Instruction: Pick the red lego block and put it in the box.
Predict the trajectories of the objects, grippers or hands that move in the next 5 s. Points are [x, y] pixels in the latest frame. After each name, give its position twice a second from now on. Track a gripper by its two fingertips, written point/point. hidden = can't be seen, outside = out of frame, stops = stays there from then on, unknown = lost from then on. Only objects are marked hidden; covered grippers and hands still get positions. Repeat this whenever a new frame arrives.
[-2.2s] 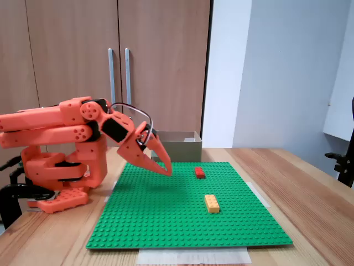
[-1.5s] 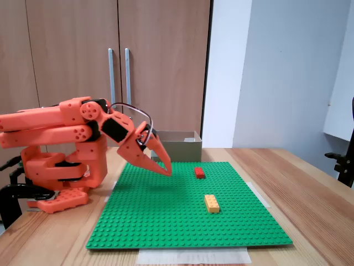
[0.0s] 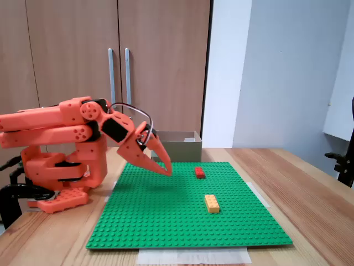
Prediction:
gripper: [169, 180]/[169, 180] [169, 180]/[169, 180] [169, 180]/[169, 180] [169, 180]/[169, 180] [164, 177]/[164, 177] [162, 160]/[162, 160] [172, 141]/[172, 141] [179, 131]/[180, 131] [186, 131]/[186, 131] [187, 145]/[189, 144] [189, 156]/[192, 155]

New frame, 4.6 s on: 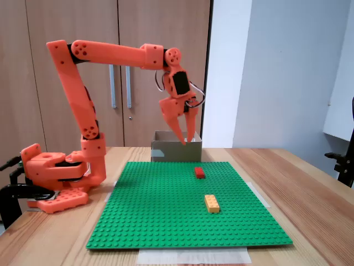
gripper: [188, 145]/[191, 144] [191, 158]/[194, 157] [191, 169]/[196, 168] [190, 172]/[195, 171] [193, 166]/[199, 165] [194, 161]/[200, 160] [195, 168]/[205, 166] [197, 172]/[209, 170] [196, 175]/[207, 173] [197, 177]/[209, 175] [198, 180]/[210, 178]

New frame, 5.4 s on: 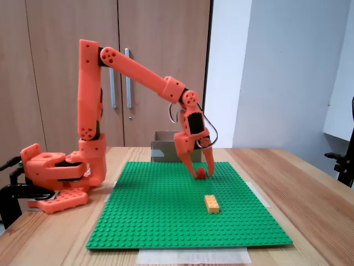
red lego block: [201, 173] [196, 174] [196, 174] [197, 165] [194, 136] [178, 124] hidden hidden hidden hidden hidden
gripper: [196, 180]/[207, 178] [195, 178]/[205, 177] [195, 178]/[201, 177] [197, 168]/[203, 167] [194, 137]/[199, 135] [179, 122]/[183, 119] [178, 142]/[181, 140] [173, 153]/[176, 151] [174, 156]/[177, 153] [175, 130]/[182, 122] [199, 108]/[204, 98]

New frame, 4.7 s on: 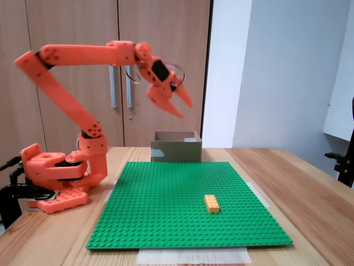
gripper: [187, 116]/[194, 107] [186, 124]/[187, 123] [182, 160]/[182, 160] [178, 173]/[178, 173] [174, 178]/[174, 178] stops

